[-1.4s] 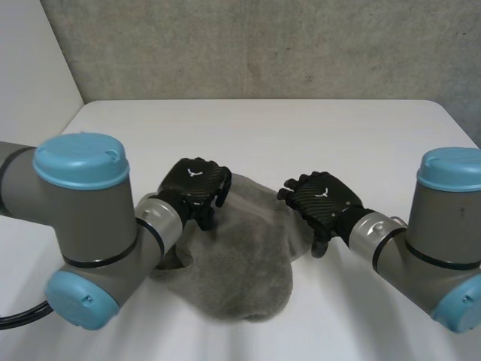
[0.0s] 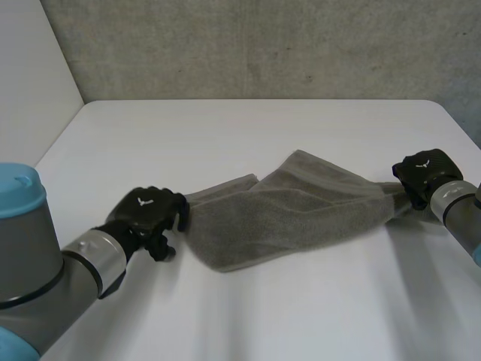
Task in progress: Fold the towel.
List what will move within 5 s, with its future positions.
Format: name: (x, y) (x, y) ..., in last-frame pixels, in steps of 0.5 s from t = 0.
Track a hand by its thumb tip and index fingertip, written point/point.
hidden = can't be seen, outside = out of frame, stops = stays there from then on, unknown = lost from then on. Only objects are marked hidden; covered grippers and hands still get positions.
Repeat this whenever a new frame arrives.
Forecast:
gray towel: (286, 214) (289, 212) (293, 210) (290, 178) (265, 89) (257, 192) (262, 196) (267, 199) (262, 194) (257, 190) (258, 187)
left robot hand: (170, 255)/(182, 227) (192, 249)/(203, 226) (214, 243)/(223, 225) (204, 183)/(212, 166) (140, 73)/(146, 56) (156, 229)/(167, 211) (156, 225)/(168, 199) (156, 221)/(170, 188) (156, 221)/(171, 189) (158, 219)/(173, 193) (155, 224)/(161, 201)
right robot hand: (417, 206)/(405, 190) (411, 214)/(397, 196) (405, 221)/(389, 201) (398, 214)/(383, 194) outside (380, 230)/(359, 209) (387, 267)/(363, 236) (395, 303)/(367, 263) (395, 282)/(371, 250) (400, 258)/(379, 232) (417, 232)/(402, 211)

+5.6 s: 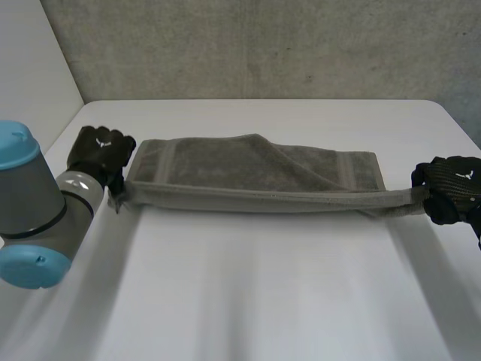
gray towel: (259, 179) (263, 175) (261, 192) (260, 204) (262, 202) (265, 199) (279, 201) (301, 204) (323, 207) (324, 208) (311, 209)
left robot hand: (118, 193)/(124, 168) (104, 208)/(112, 192) (120, 188)/(128, 172) (133, 173)/(142, 154) (136, 176)/(149, 140) (139, 180)/(155, 127) (140, 182)/(157, 120) (138, 183)/(156, 118) (137, 185)/(155, 116) (156, 191)/(176, 121) (190, 201)/(212, 131)
right robot hand: (434, 214)/(419, 191) (446, 196)/(431, 171) (418, 189)/(402, 168) (397, 183)/(380, 162) (405, 186)/(387, 148) (413, 188)/(394, 134) (420, 177)/(402, 124) (427, 157)/(411, 117) (434, 137)/(420, 110) (423, 154)/(410, 132) (401, 196)/(387, 172)

